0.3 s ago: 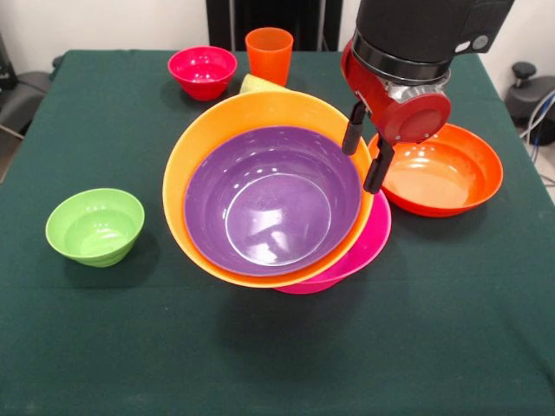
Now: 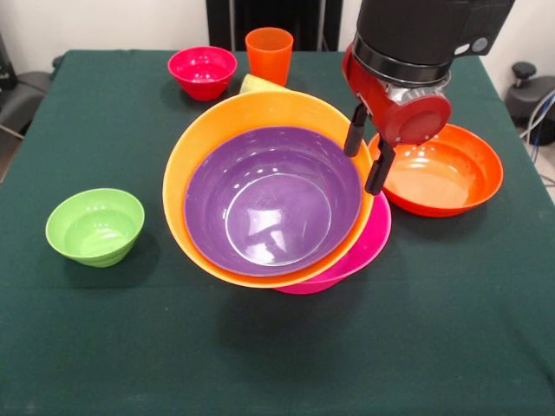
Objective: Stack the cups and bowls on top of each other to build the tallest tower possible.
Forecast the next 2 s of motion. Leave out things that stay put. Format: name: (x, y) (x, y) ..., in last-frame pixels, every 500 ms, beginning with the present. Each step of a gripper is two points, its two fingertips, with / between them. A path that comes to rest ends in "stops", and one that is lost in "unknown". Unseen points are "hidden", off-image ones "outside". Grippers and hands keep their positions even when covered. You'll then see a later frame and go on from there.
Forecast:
large yellow-orange bowl: (268, 189) (267, 188) (256, 174) (273, 191) (270, 189)
purple bowl: (272, 201) (271, 200) (261, 187) (274, 203) (271, 200)
robot gripper: (349, 154)/(372, 192) (317, 148)/(331, 184) (195, 115)/(194, 141) (113, 60)/(104, 87) (140, 57)/(139, 82)

